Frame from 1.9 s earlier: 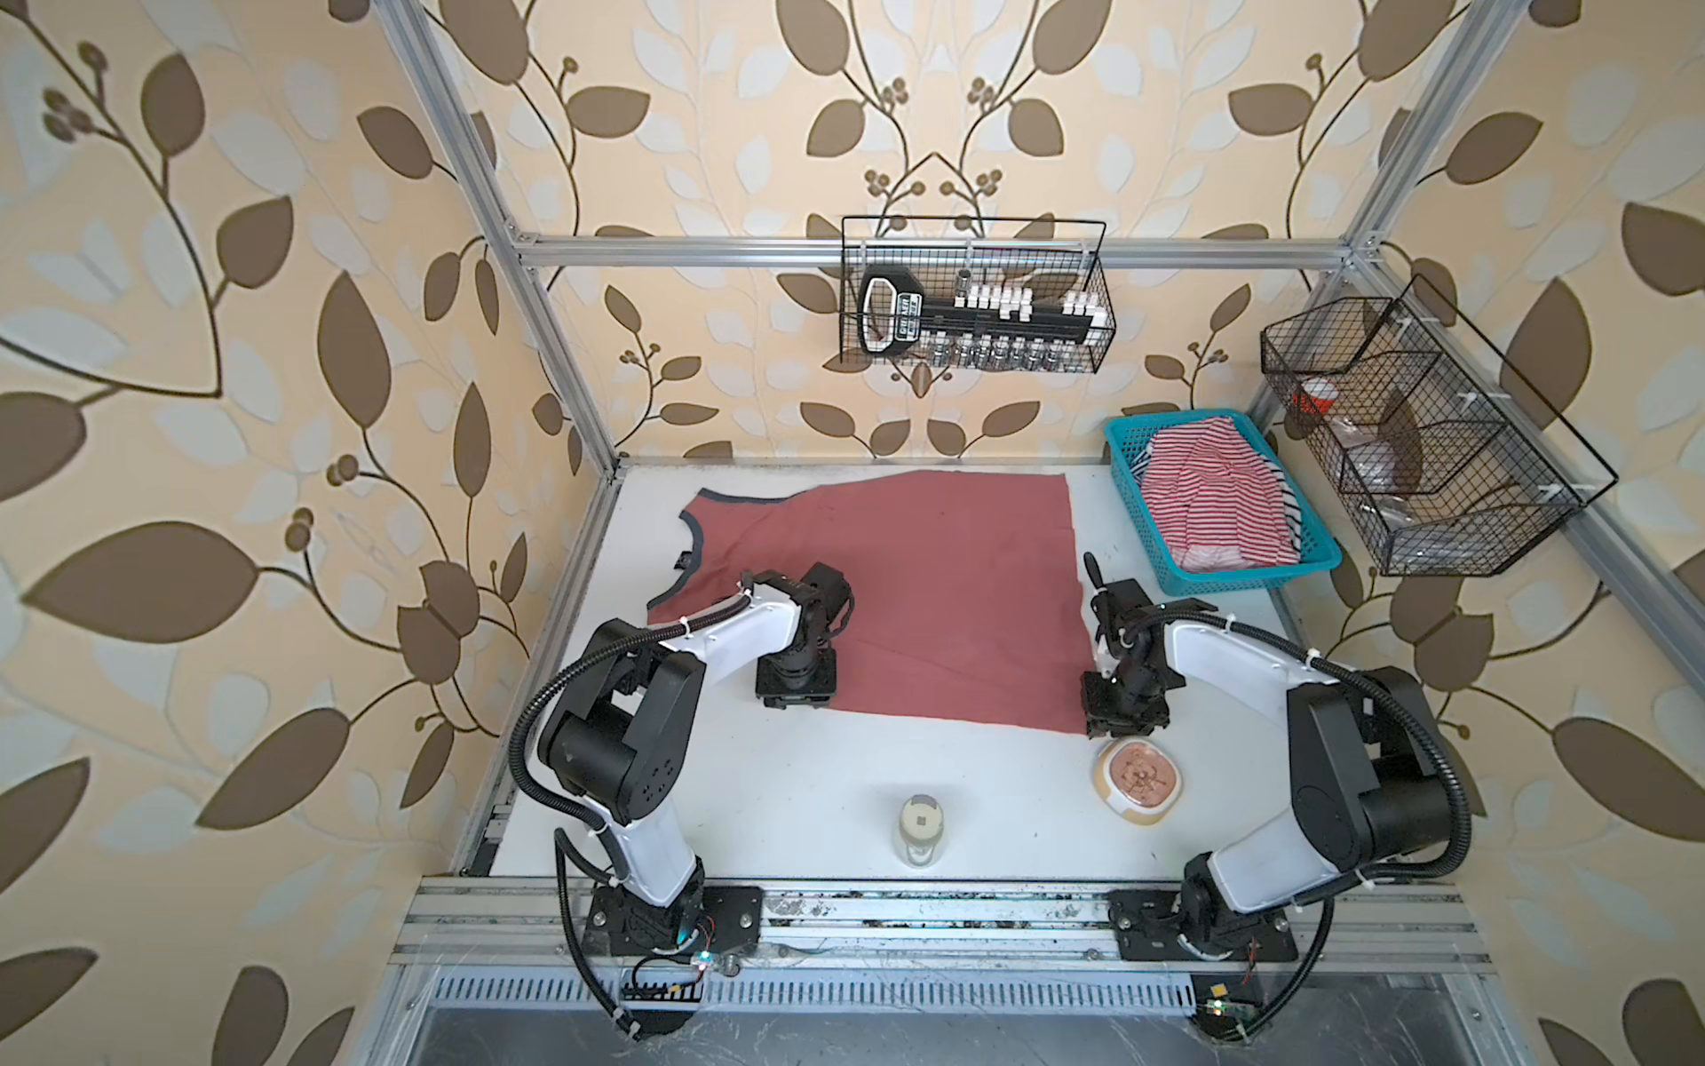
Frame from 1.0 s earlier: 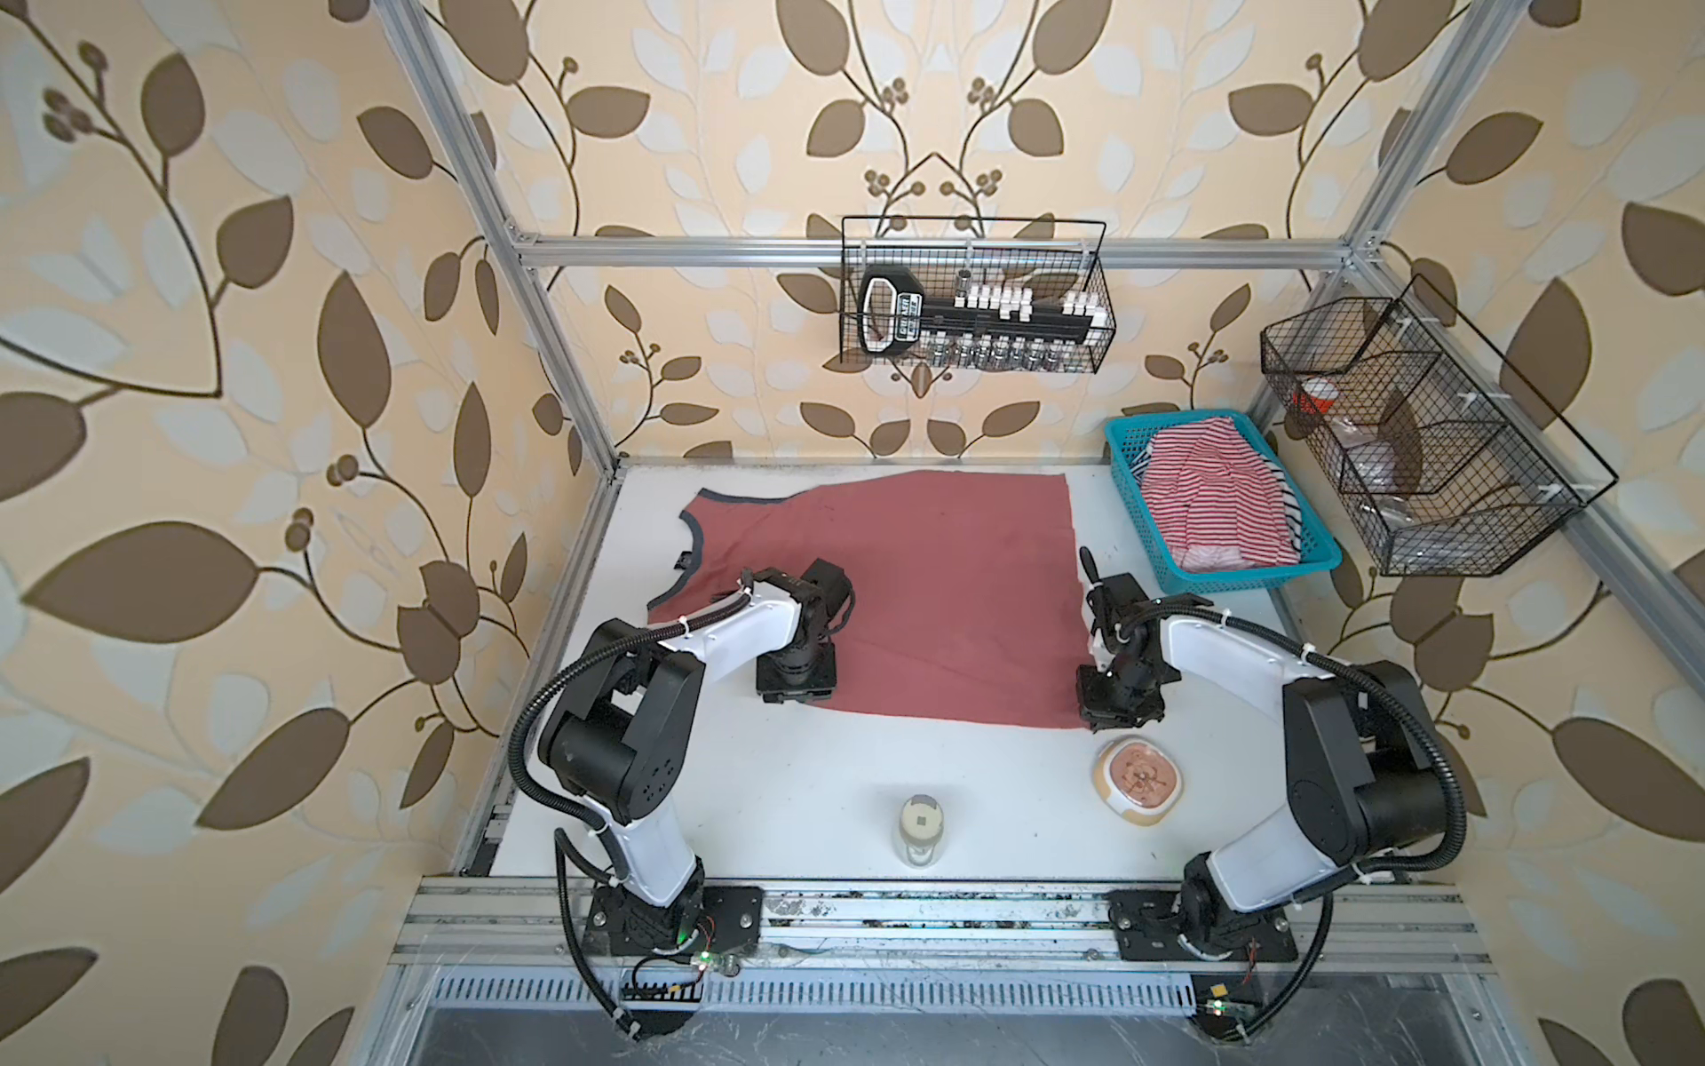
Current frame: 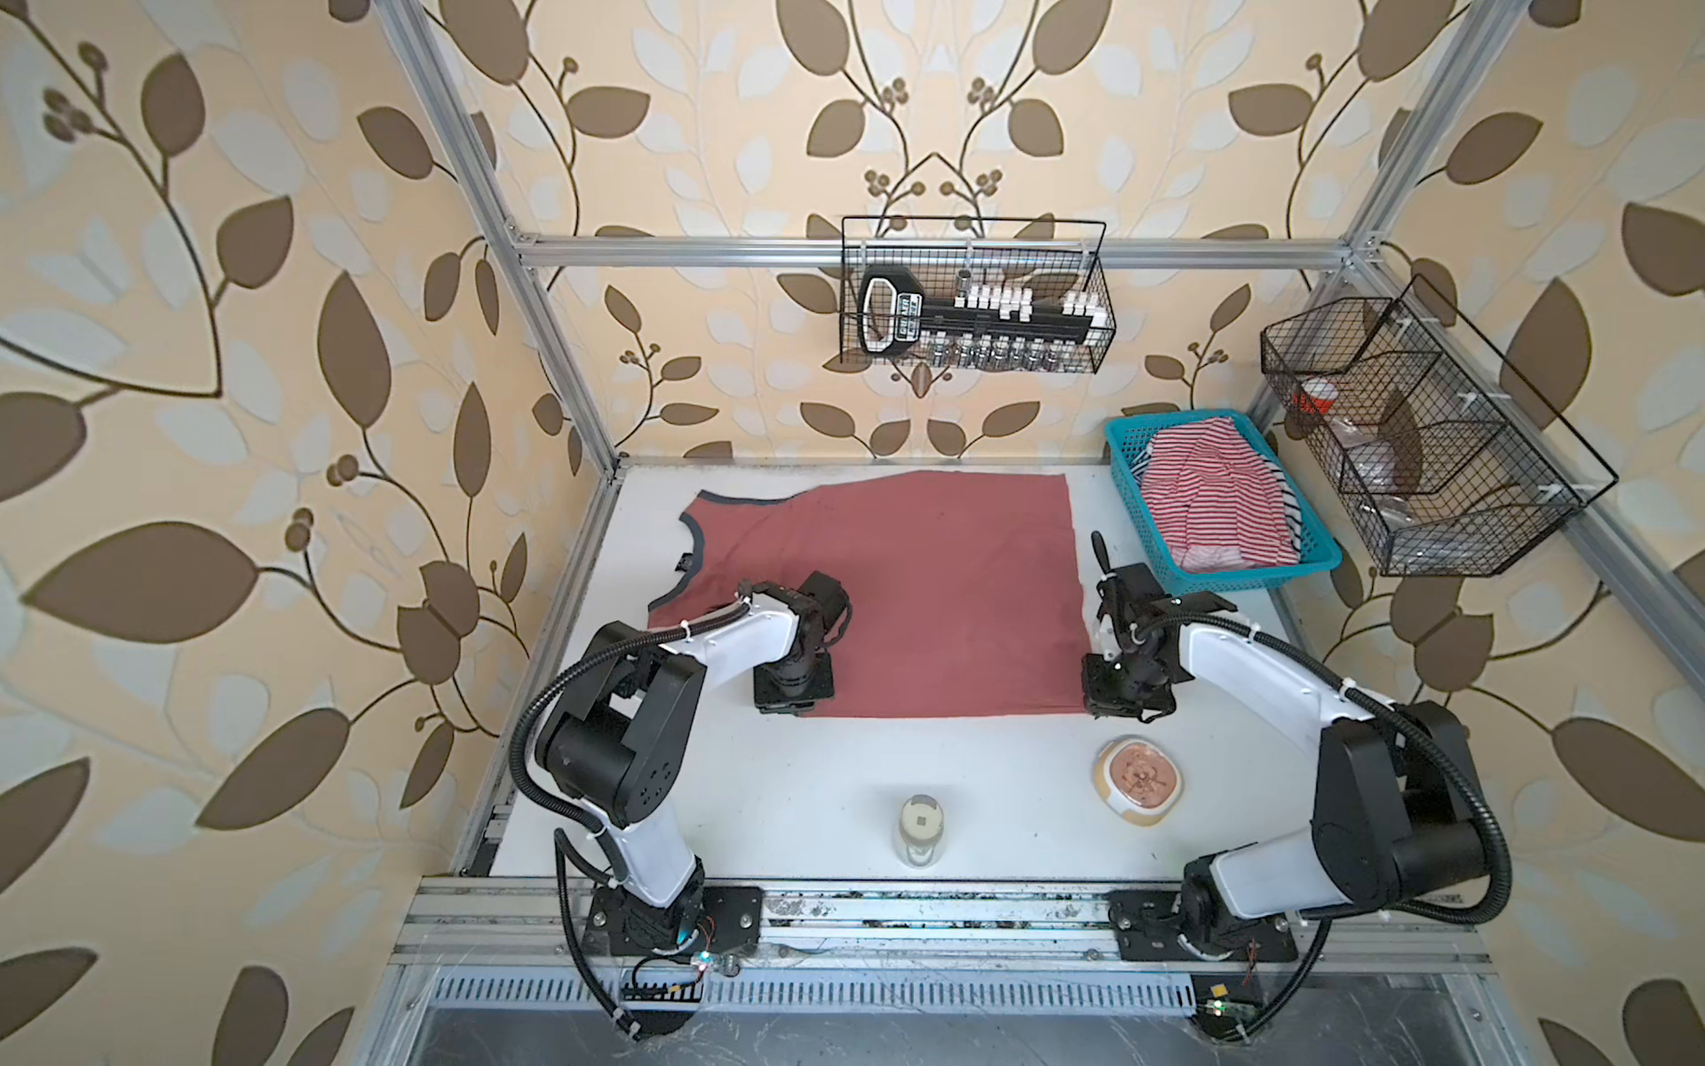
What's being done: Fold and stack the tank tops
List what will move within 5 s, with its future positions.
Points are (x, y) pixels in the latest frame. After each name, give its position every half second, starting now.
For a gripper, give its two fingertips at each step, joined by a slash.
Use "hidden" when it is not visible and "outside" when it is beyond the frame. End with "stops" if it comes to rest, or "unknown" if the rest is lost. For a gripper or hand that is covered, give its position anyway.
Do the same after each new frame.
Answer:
robot's left gripper: (794, 709)/(797, 709) (796, 680)/(798, 679) (799, 628)/(801, 628) (806, 599)/(808, 599) (806, 593)/(809, 593) (788, 555)/(808, 553) (807, 605)/(818, 604) (807, 626)/(819, 625) (803, 645)/(815, 643) (798, 679)/(811, 678) (792, 670)/(813, 668)
robot's right gripper: (1096, 711)/(1097, 712) (1095, 682)/(1095, 682) (1086, 628)/(1087, 628) (1084, 600)/(1085, 600) (1075, 595)/(1076, 595) (1062, 572)/(1078, 578) (1033, 607)/(1034, 607) (1035, 636)/(1036, 636) (1046, 658)/(1047, 658) (1051, 680)/(1052, 680) (1055, 688)/(1055, 688)

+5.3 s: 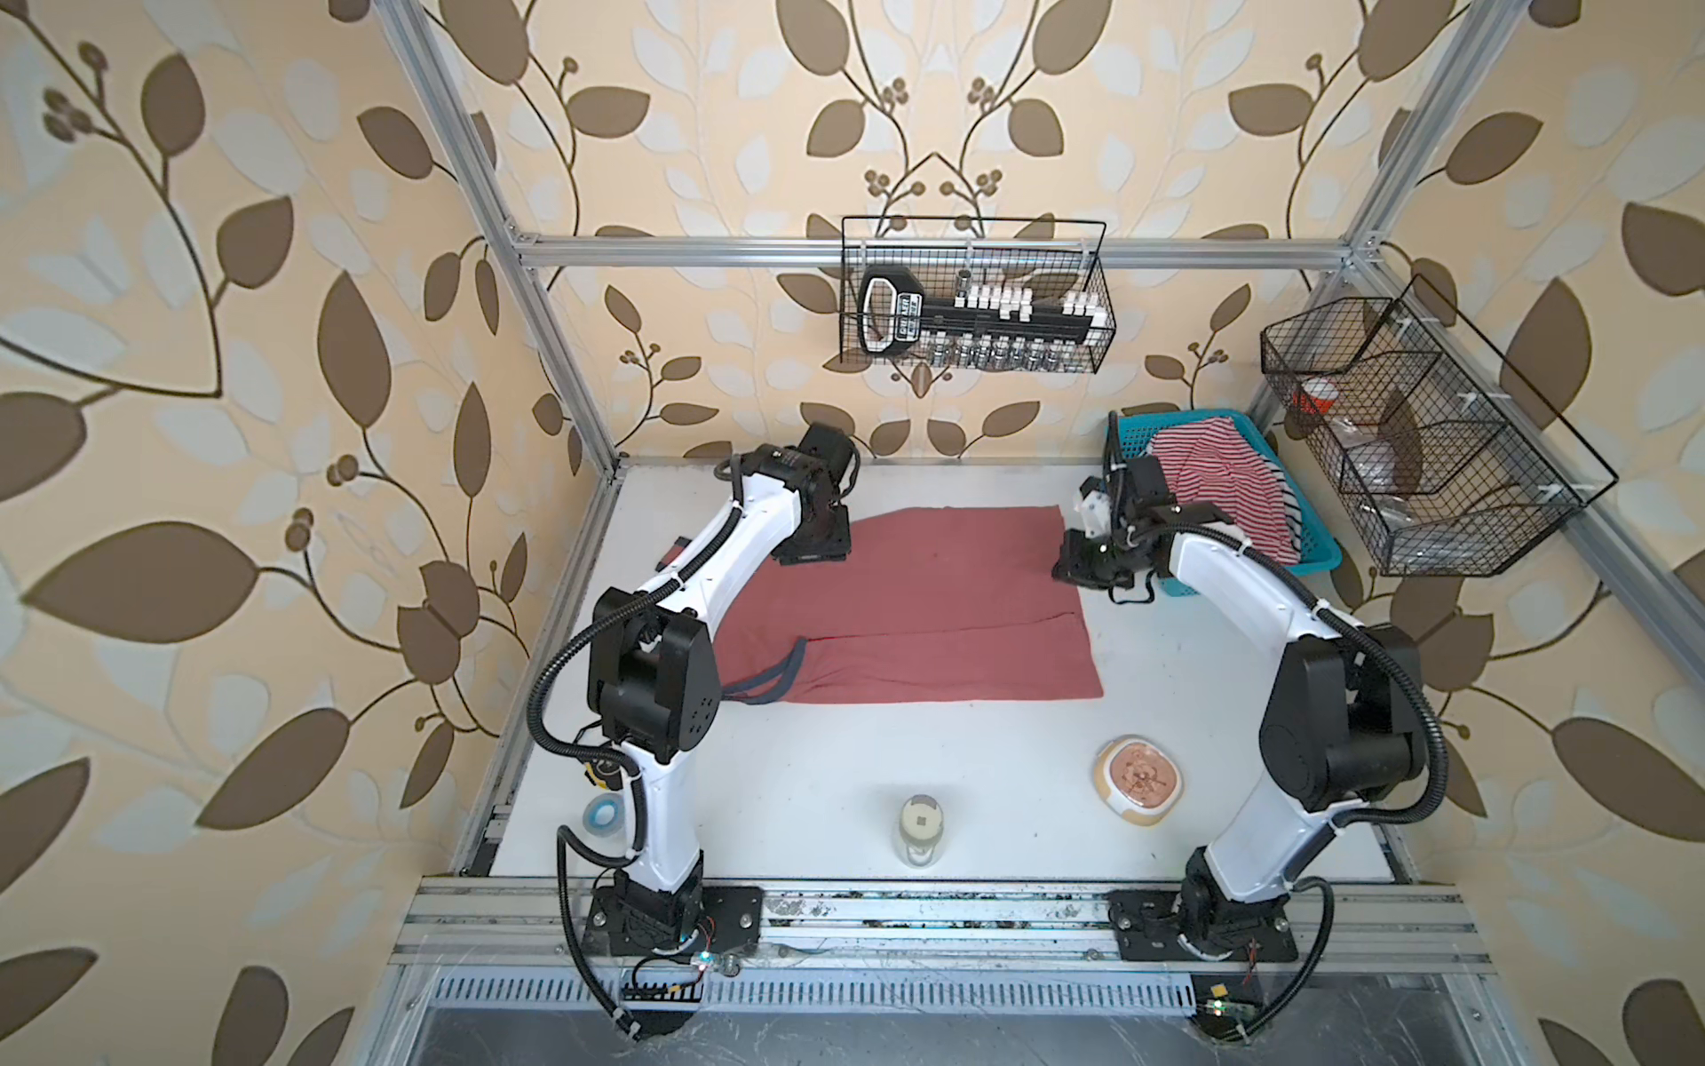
robot's left gripper: (800, 556)/(829, 553) (775, 535)/(802, 529) (792, 525)/(818, 516) (799, 537)/(821, 530) (810, 535)/(814, 534) (811, 537)/(812, 536) (799, 561)/(815, 554) (800, 514)/(821, 506) (809, 530)/(833, 521) (824, 545)/(847, 537) (830, 559)/(831, 559)
robot's right gripper: (1053, 573)/(1059, 574) (1050, 510)/(1063, 514) (1051, 497)/(1069, 503) (1049, 509)/(1067, 516) (1053, 506)/(1057, 508) (1052, 510)/(1053, 511) (1045, 491)/(1046, 491) (1043, 549)/(1044, 549) (1063, 626)/(1064, 626) stops

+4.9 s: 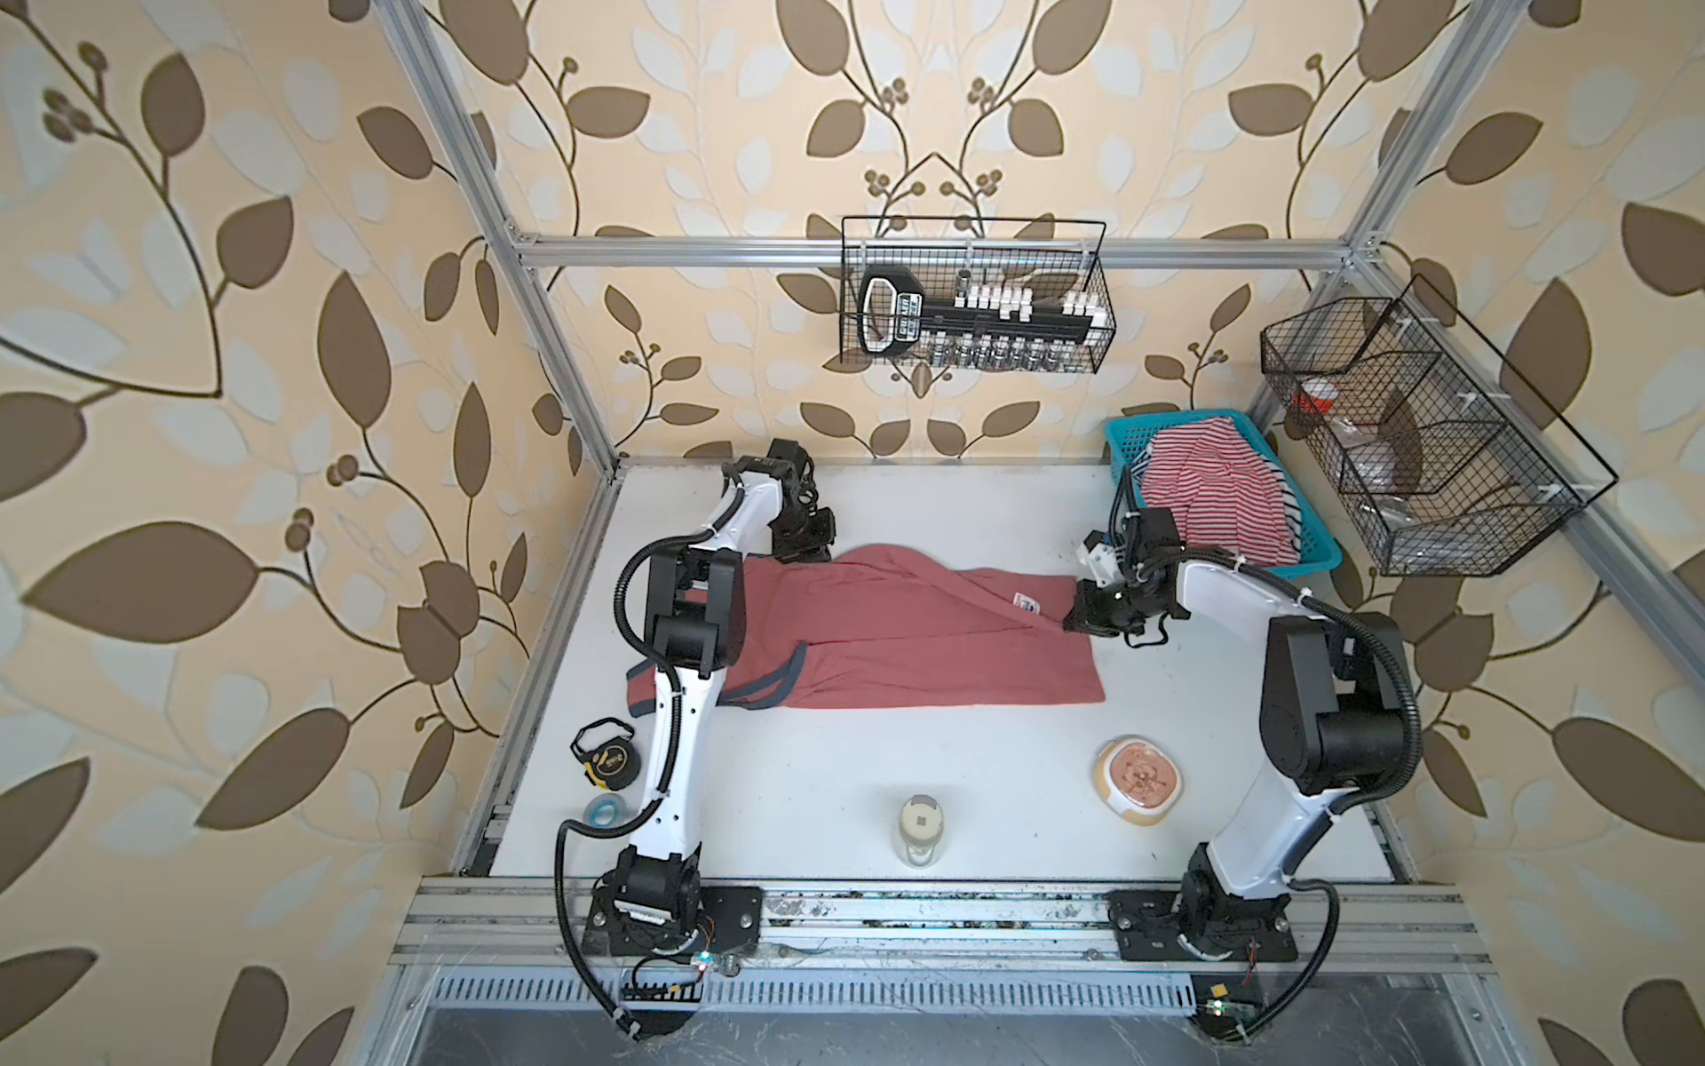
robot's left gripper: (831, 560)/(832, 559) (822, 538)/(823, 538) (826, 589)/(828, 589) (813, 591)/(842, 588) (844, 572)/(873, 571) (840, 589)/(859, 589) (835, 581)/(861, 580) (844, 608)/(857, 607) (847, 601)/(849, 601) (832, 653)/(849, 652) (862, 546)/(883, 543)

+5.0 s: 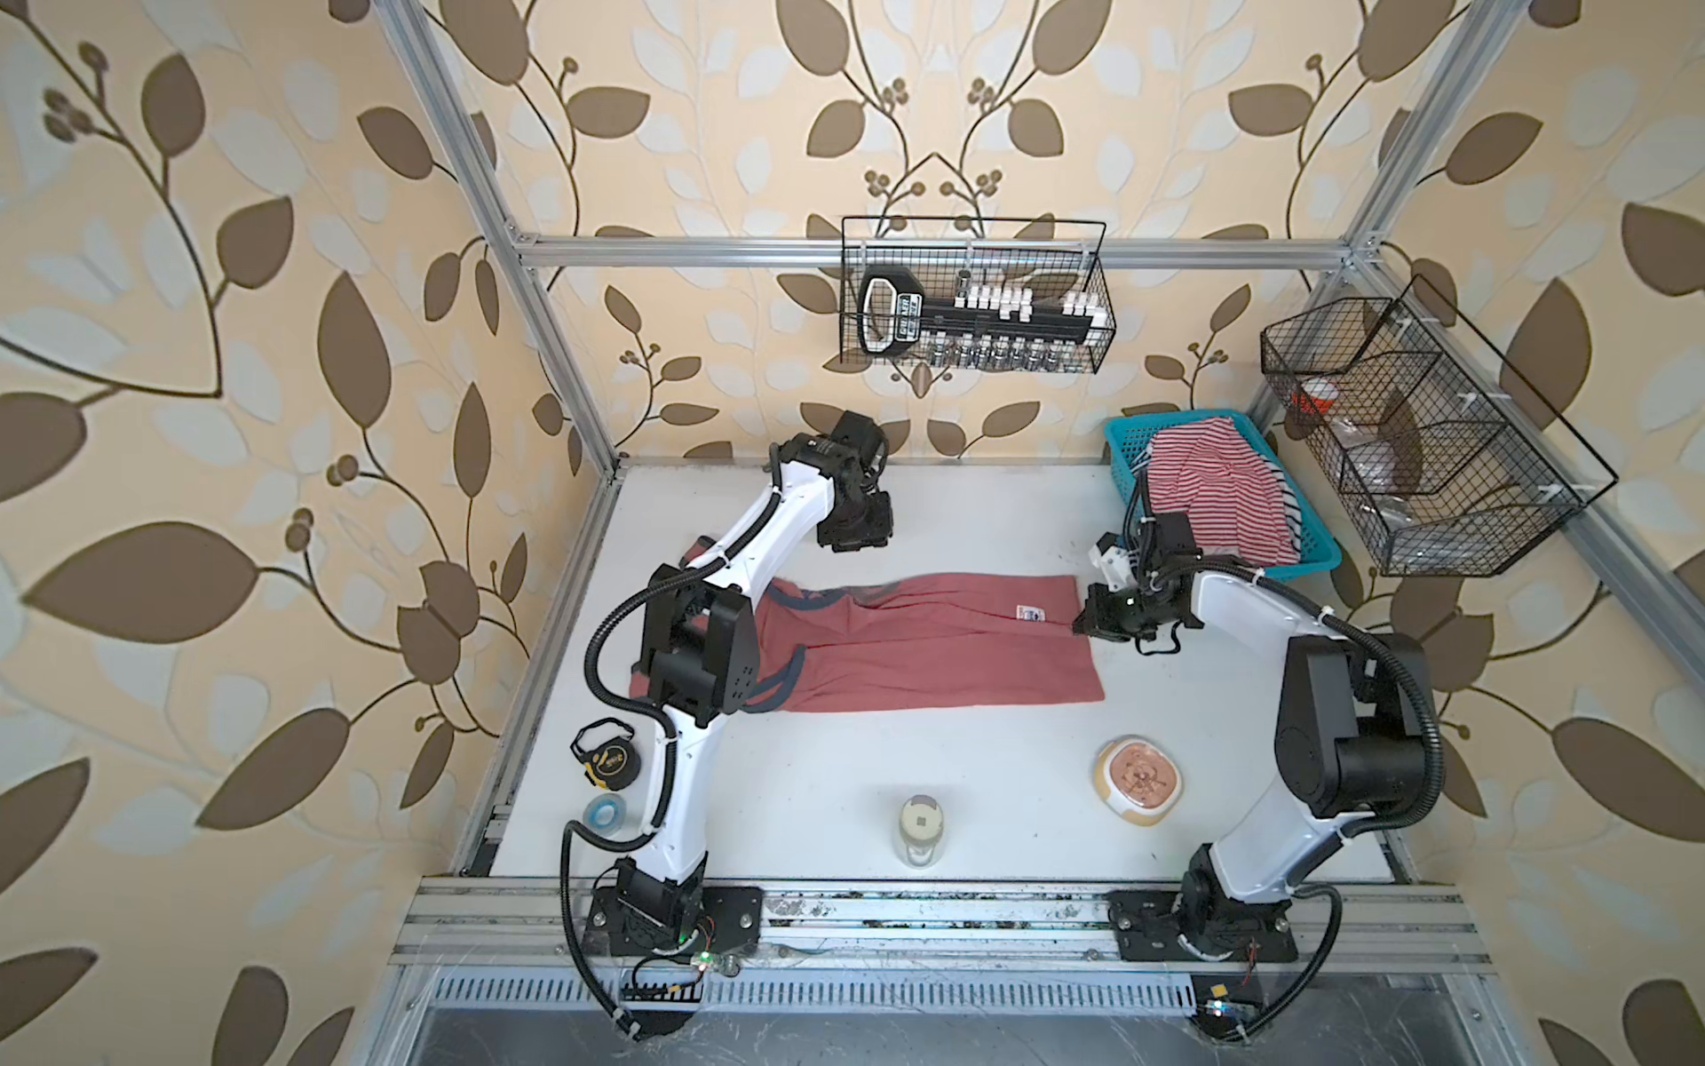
robot's left gripper: (862, 546)/(883, 543) (854, 615)/(865, 614) (835, 648)/(852, 646) (834, 639)/(851, 637) (834, 591)/(858, 589) (824, 622)/(847, 621) (820, 635)/(830, 635) (806, 647)/(822, 646) (798, 651)/(822, 649) (821, 628)/(840, 626) (810, 667)/(829, 665)
robot's right gripper: (1075, 627)/(1075, 627) (1076, 633)/(1077, 633) (1076, 637)/(1077, 637) (1076, 637)/(1077, 637) (1077, 646)/(1084, 647) (1079, 642)/(1094, 645) (1078, 641)/(1089, 643) (1077, 640)/(1088, 642) (1073, 641)/(1084, 643) (1004, 592)/(1007, 592) (929, 614)/(933, 614)

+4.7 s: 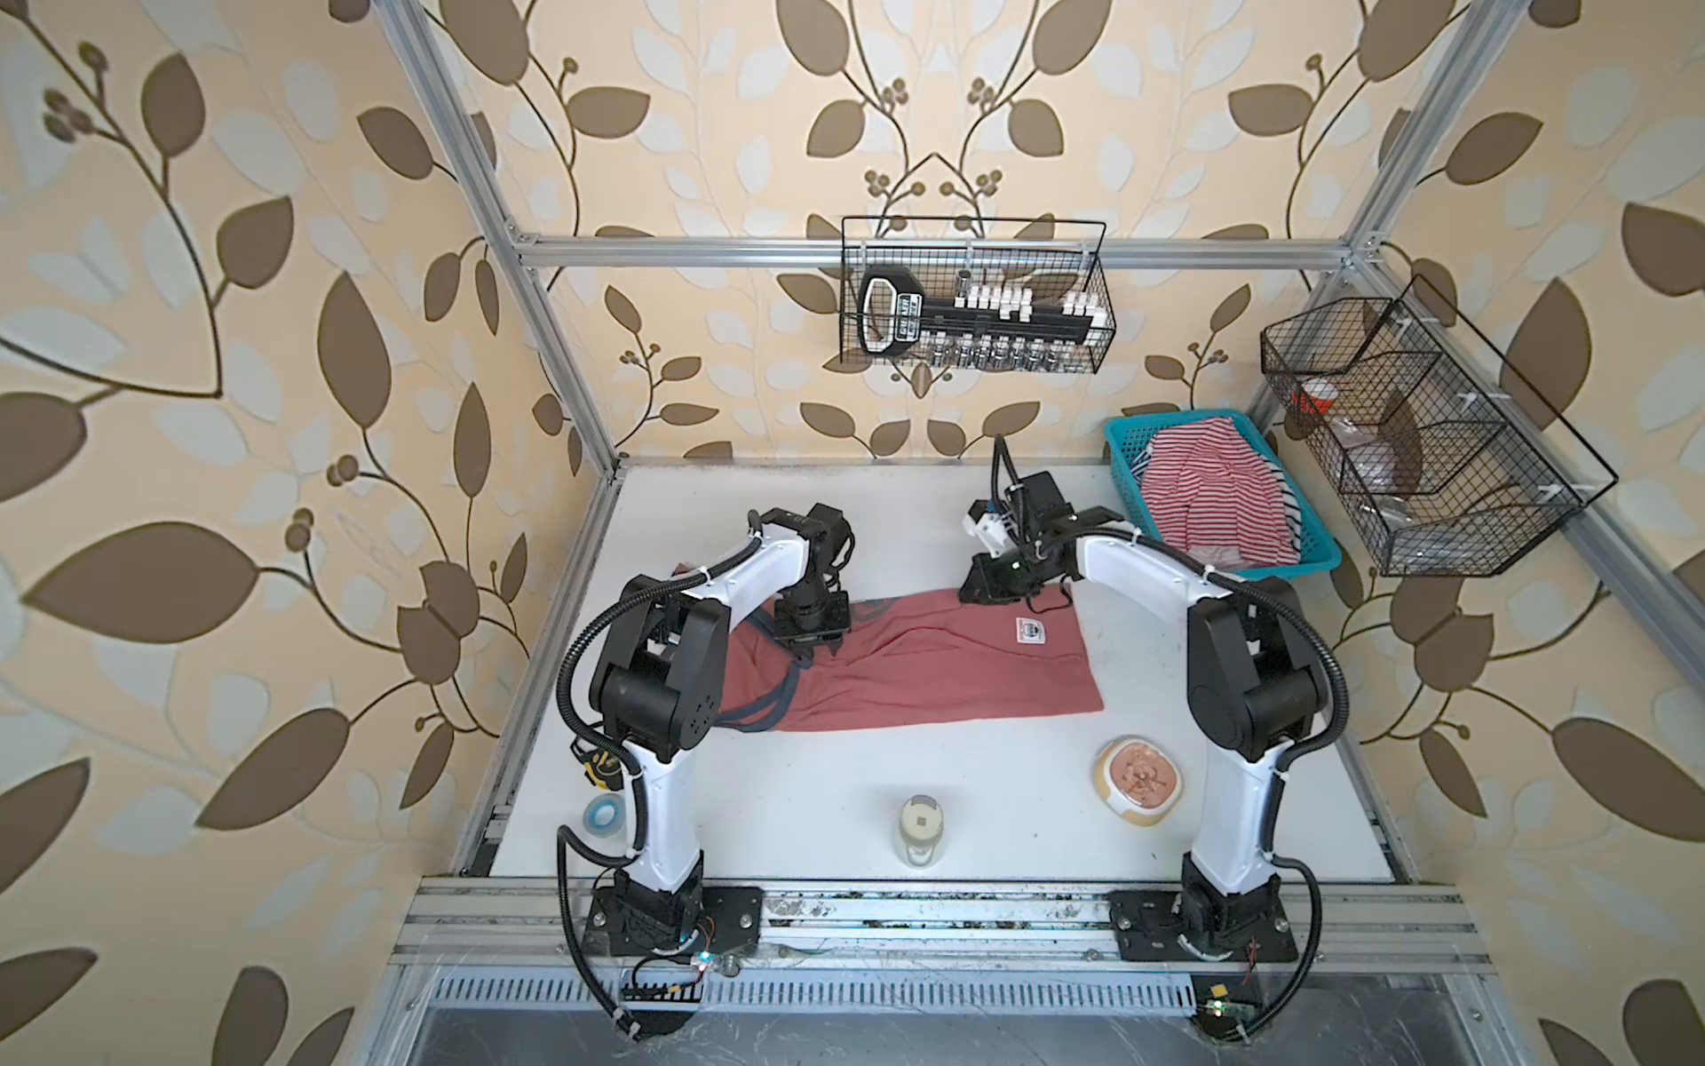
red tank top with grey trim: (861, 658) (861, 658) (860, 659) (858, 661) (858, 655) (871, 640) (887, 629) stops
robot's left gripper: (815, 655)/(834, 653) (808, 668)/(826, 666) (799, 669)/(818, 667) (795, 635)/(818, 632) (786, 632)/(802, 630) (810, 572)/(823, 570) (868, 518)/(875, 514) (923, 498)/(928, 494) (913, 499)/(927, 487) (879, 465)/(897, 454) (826, 667)/(855, 661)
robot's right gripper: (960, 597)/(965, 596) (924, 622)/(928, 621) (936, 663)/(940, 663) (968, 628)/(972, 628) (998, 631)/(1001, 631) (1007, 656)/(1008, 656) (956, 706)/(957, 706) (930, 721)/(931, 721) (919, 727)/(923, 728) (929, 708)/(938, 709) (991, 741)/(1009, 740)

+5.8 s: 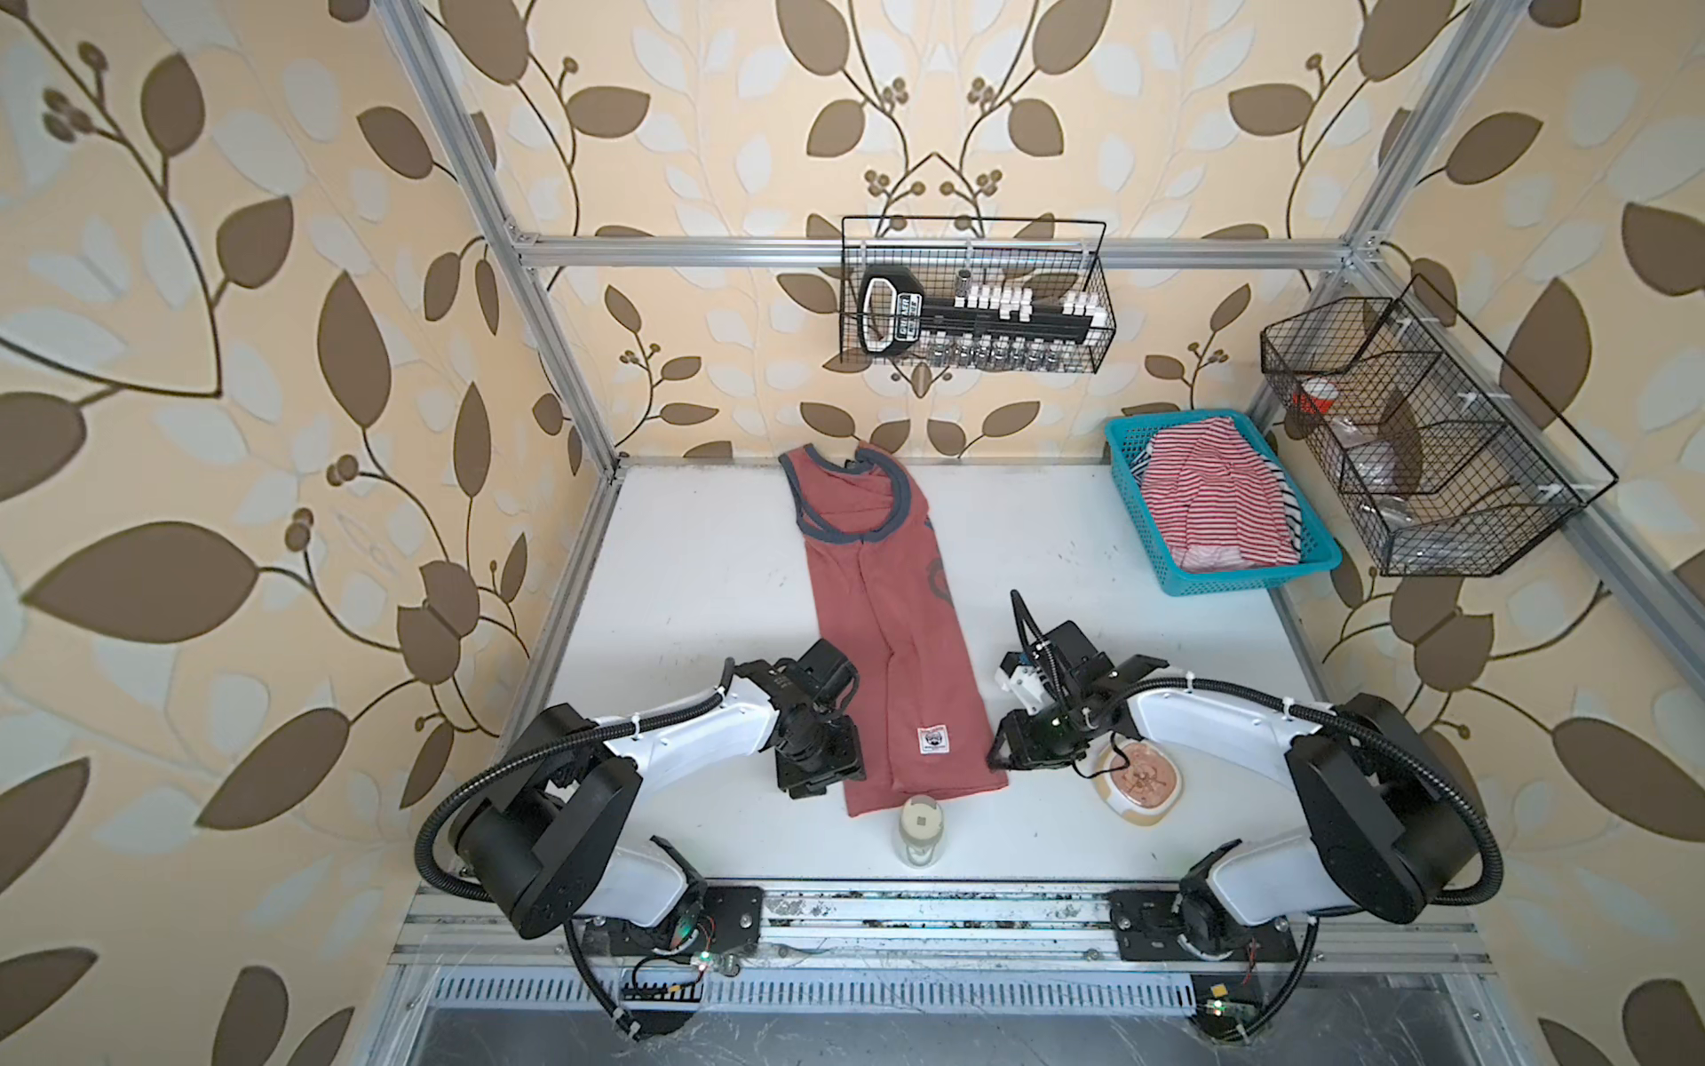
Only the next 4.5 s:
red tank top with grey trim: (890, 634) (890, 634) (890, 634) (889, 631) (885, 616) (875, 578) (873, 565) stops
robot's left gripper: (826, 788)/(861, 776) (847, 791)/(882, 776) (844, 806)/(879, 788) (858, 812)/(867, 807) (841, 774)/(842, 774) (821, 672)/(821, 672) (818, 595)/(818, 595) (820, 556)/(820, 556) (816, 562)/(820, 558) (810, 545)/(819, 536)
robot's right gripper: (989, 765)/(1010, 764) (979, 770)/(997, 769) (978, 771)/(994, 770) (991, 777)/(991, 777) (977, 730)/(978, 730) (952, 641)/(952, 641) (936, 559)/(936, 559) (925, 527)/(926, 528) (914, 529)/(920, 534) (909, 510)/(917, 520)

